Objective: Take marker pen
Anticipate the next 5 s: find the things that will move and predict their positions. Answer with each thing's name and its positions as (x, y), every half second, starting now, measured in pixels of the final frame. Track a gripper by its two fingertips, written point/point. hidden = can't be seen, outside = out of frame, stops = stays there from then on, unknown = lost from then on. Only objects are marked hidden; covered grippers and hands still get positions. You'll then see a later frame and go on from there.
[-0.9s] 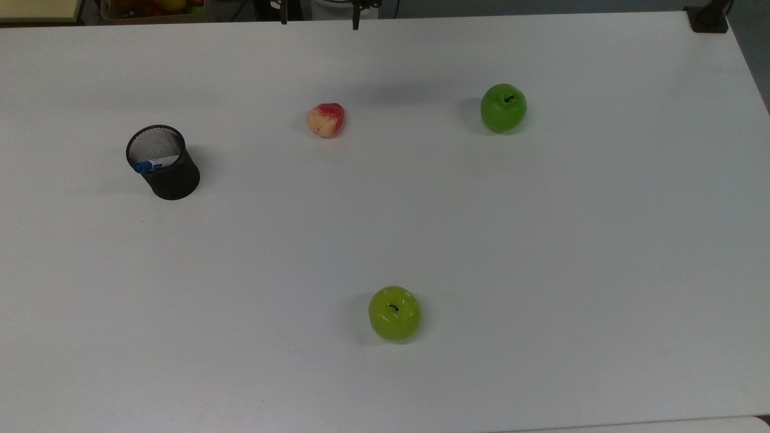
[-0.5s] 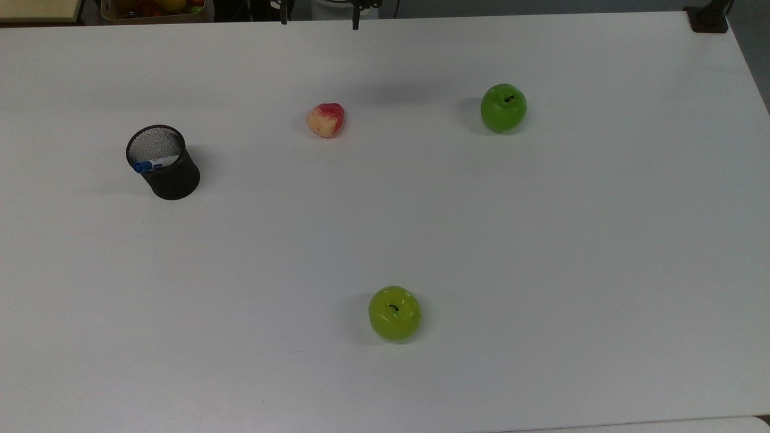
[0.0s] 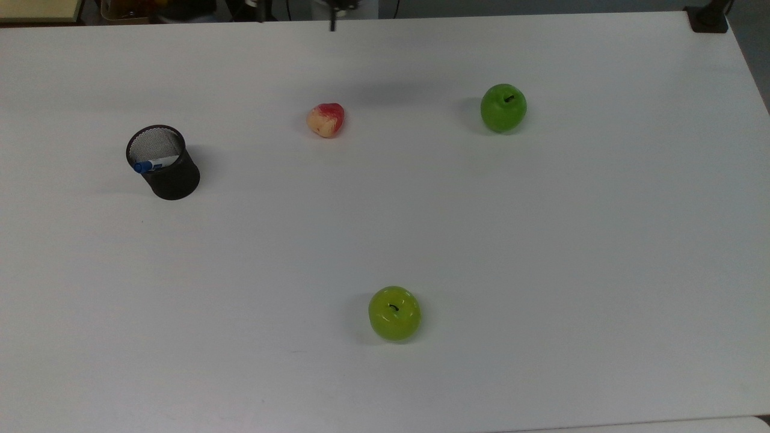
blue and white marker pen: (160, 162) (160, 162) (160, 162) (160, 162) (160, 162) (160, 162) (160, 162) (154, 160) (141, 151) (125, 131) (142, 123)
gripper: (265, 20)/(330, 27) (154, 40)/(219, 57) (101, 104)/(159, 125) (106, 152)/(160, 172) (123, 173)/(155, 183) (126, 174)/(148, 181) (126, 175)/(147, 181) (130, 175)/(140, 178) (124, 171)/(134, 175) (95, 139)/(106, 142) (93, 115)/(104, 119)

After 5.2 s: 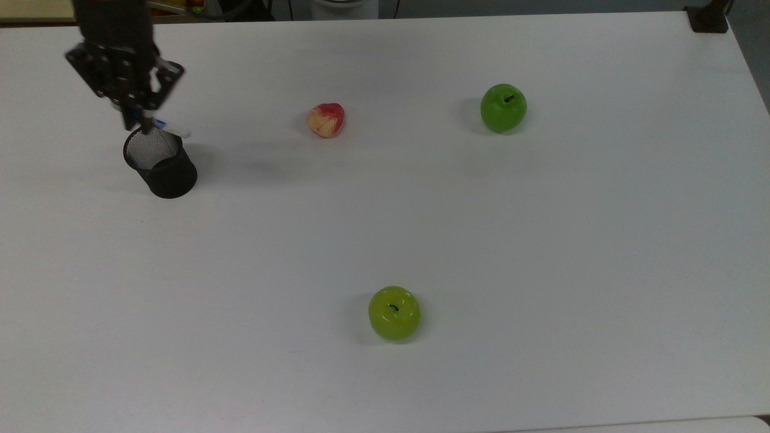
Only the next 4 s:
blue and white marker pen: (161, 125) (274, 144) (343, 139) (375, 138) (378, 141) (357, 155) (341, 155) (346, 156) (350, 156)
gripper: (134, 128)/(146, 131) (255, 155)/(267, 157) (338, 151)/(349, 152) (375, 160)/(385, 160) (378, 163)/(388, 163) (371, 163)/(395, 162) (356, 161)/(409, 159) (333, 132)/(390, 132) (272, 35)/(338, 42)

